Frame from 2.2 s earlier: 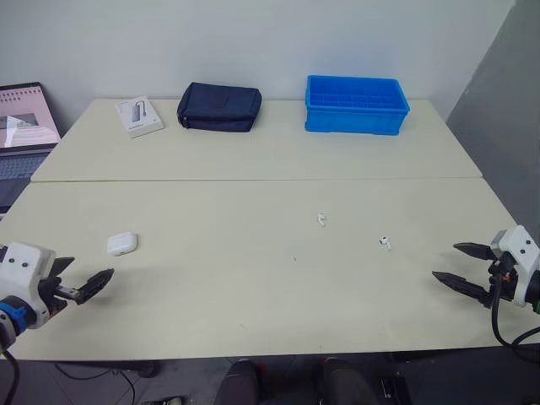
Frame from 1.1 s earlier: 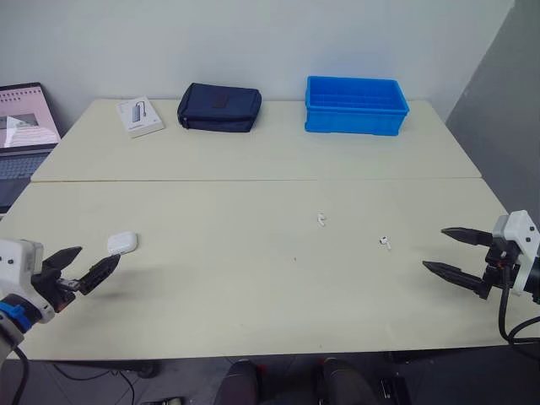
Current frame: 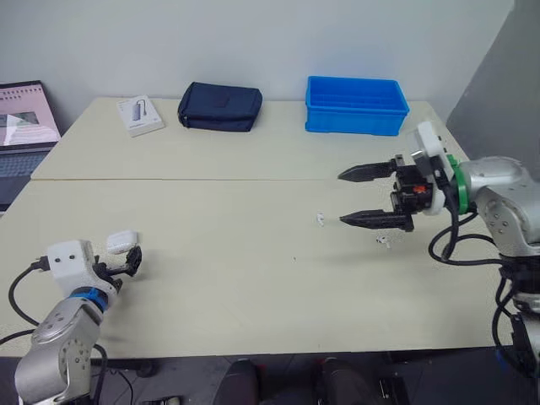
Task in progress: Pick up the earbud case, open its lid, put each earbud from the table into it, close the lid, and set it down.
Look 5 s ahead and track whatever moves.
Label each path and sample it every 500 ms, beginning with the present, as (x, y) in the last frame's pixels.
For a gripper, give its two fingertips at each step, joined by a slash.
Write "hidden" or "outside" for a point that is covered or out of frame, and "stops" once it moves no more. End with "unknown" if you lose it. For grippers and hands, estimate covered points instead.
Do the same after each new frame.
white earbud case: (122, 243) (122, 243) (122, 243) (185, 253) (281, 258) (290, 251) (292, 250) (293, 247) (322, 257) (322, 265) (317, 267)
left gripper: (98, 256)/(138, 246) (106, 242)/(144, 238) (111, 241)/(137, 236) (175, 244)/(201, 254) (283, 239)/(293, 273) (295, 231)/(300, 267) (298, 232)/(300, 267) (296, 219)/(301, 267) (277, 239)/(285, 277) (298, 241)/(305, 280) (310, 243)/(316, 281)
right gripper: (338, 177)/(339, 219) (325, 184)/(329, 226) (320, 186)/(325, 230) (325, 195)/(325, 235) (320, 242)/(311, 268) (303, 255)/(289, 271) (292, 255)/(284, 265) (291, 253)/(287, 261) (326, 254)/(321, 269) (327, 257)/(323, 276) (322, 258)/(319, 277)

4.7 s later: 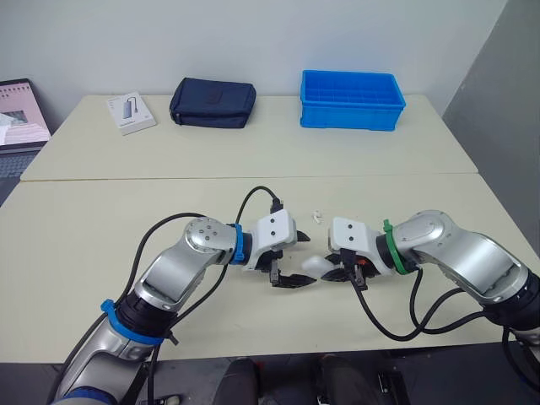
white earbud case: (318, 267) (316, 267) (315, 267) (305, 258) (294, 238) (303, 246) (301, 251) (294, 249) (292, 247) (269, 221) (234, 211)
left gripper: (310, 240)/(316, 280) (310, 246)/(316, 281) (310, 258)/(314, 275) (300, 251)/(306, 266) (291, 235)/(297, 246) (298, 242)/(305, 256) (297, 249)/(303, 263) (289, 247)/(295, 260) (287, 245)/(295, 259) (264, 222)/(274, 231) (229, 213)/(242, 219)
right gripper: (324, 258)/(321, 278) (321, 258)/(318, 277) (320, 259)/(317, 278) (330, 240)/(331, 269) (322, 210)/(321, 246) (306, 215)/(305, 249) (305, 208)/(302, 241) (315, 212)/(313, 246) (312, 215)/(307, 246) (343, 212)/(337, 244) (431, 233)/(414, 267)

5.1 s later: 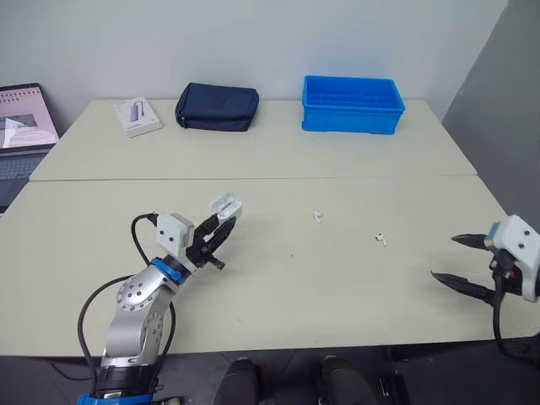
white earbud case: (227, 209) (226, 209) (231, 211) (237, 213) (242, 214) (246, 221) (250, 227) (250, 228) (251, 230) (251, 234) (249, 236)
white earbud: (319, 219) (319, 219) hidden hidden hidden hidden (400, 299) (407, 304) stops
left gripper: (222, 213)/(235, 217) (222, 213)/(235, 218) (227, 215)/(240, 219) (233, 216)/(246, 221) (238, 218)/(251, 223) (242, 224)/(254, 230) (245, 230)/(258, 236) (245, 231)/(257, 237) (246, 233)/(259, 239) (246, 236)/(258, 242) (244, 239)/(258, 245)
right gripper: (451, 239)/(431, 273) (461, 231)/(440, 267) (413, 225)/(396, 251) (365, 219)/(352, 234) (317, 213)/(309, 218) (355, 257)/(352, 266) (391, 294)/(393, 305) (394, 292)/(401, 311) (392, 270)/(401, 303) (403, 276)/(408, 308) (403, 284)/(406, 312)

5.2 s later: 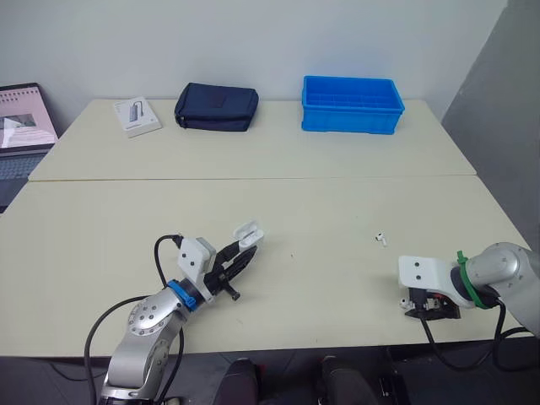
white earbud case: (249, 237) (251, 237) (256, 228) (266, 214) (266, 213) (267, 212) (267, 212) (266, 212) (264, 212) (267, 213) (269, 215)
white earbud: (405, 303) (400, 294) (361, 249) (273, 190) (269, 197) (265, 205) (262, 211) (262, 213) (262, 214) (264, 216) (266, 219)
left gripper: (244, 240)/(257, 246) (246, 239)/(260, 245) (251, 232)/(264, 237) (261, 217)/(273, 224) (261, 217)/(274, 223) (262, 217)/(275, 223) (262, 217)/(275, 223) (261, 216)/(274, 222) (259, 215)/(273, 221) (262, 217)/(275, 223) (264, 219)/(277, 224)
right gripper: (402, 287)/(405, 313) (396, 288)/(396, 299) (358, 244)/(356, 254) (272, 183)/(266, 194) (269, 191)/(262, 203) (266, 198)/(257, 212) (282, 208)/(270, 224) (370, 227)/(352, 250) (458, 246)/(434, 277) (426, 236)/(402, 258) (393, 226)/(370, 239)

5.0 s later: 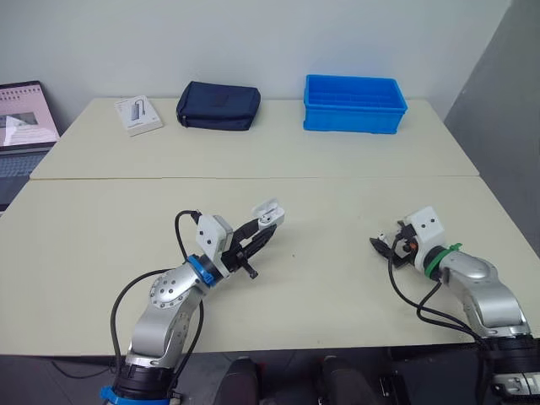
white earbud case: (269, 215) (267, 219) (264, 225) (262, 231) (262, 231) (264, 230) (264, 230) (265, 230) (268, 226) (274, 222) (278, 221)
white earbud: (266, 219) (264, 222) (261, 229) (259, 234) (259, 235) (260, 233) (261, 233) (262, 233) (265, 230) (271, 225) (276, 225)
white earbud: (383, 241) (381, 241) (398, 294) (412, 300) (413, 302) (415, 303) (413, 303) (413, 303) (337, 220) (295, 202) (286, 211)
left gripper: (264, 219)/(277, 224) (262, 221)/(275, 227) (259, 229)/(272, 235) (257, 233)/(271, 239) (257, 234)/(270, 240) (258, 233)/(271, 239) (259, 233)/(272, 239) (260, 233)/(273, 239) (263, 229)/(276, 236) (269, 225)/(282, 232) (274, 224)/(287, 231)
right gripper: (393, 226)/(370, 239) (379, 236)/(371, 242) (390, 289)/(393, 300) (397, 291)/(405, 309) (388, 280)/(403, 314) (410, 273)/(419, 307) (410, 286)/(414, 315) (410, 297)/(411, 308) (335, 213)/(330, 223) (293, 195)/(287, 205) (285, 203)/(279, 214)

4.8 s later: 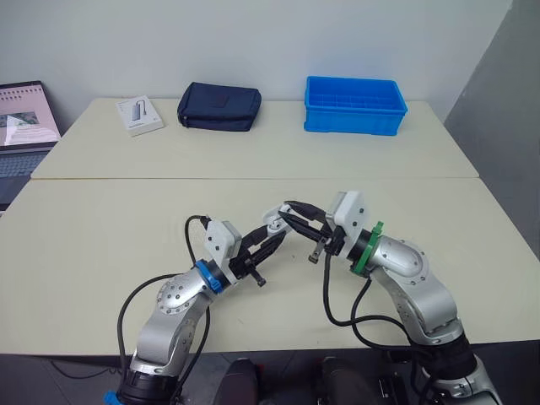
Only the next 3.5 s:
white earbud case: (278, 221) (279, 221) (280, 221) (284, 222) (298, 233) (321, 253) (327, 260) (317, 259)
white earbud: (286, 209) (287, 214) (288, 217) (292, 220) (297, 222) hidden hidden hidden
left gripper: (273, 224)/(286, 231) (275, 224)/(288, 231) (276, 225)/(289, 232) (279, 226)/(291, 233) (292, 233)/(303, 243) (314, 248)/(323, 263) (321, 254)/(328, 269) (314, 258)/(319, 265)
right gripper: (284, 202)/(278, 213) (286, 206)/(280, 216) (289, 208)/(282, 219) (309, 203)/(298, 220) (334, 204)/(322, 223) (331, 229)/(326, 237) (331, 241)/(328, 246) (341, 246)/(340, 250)

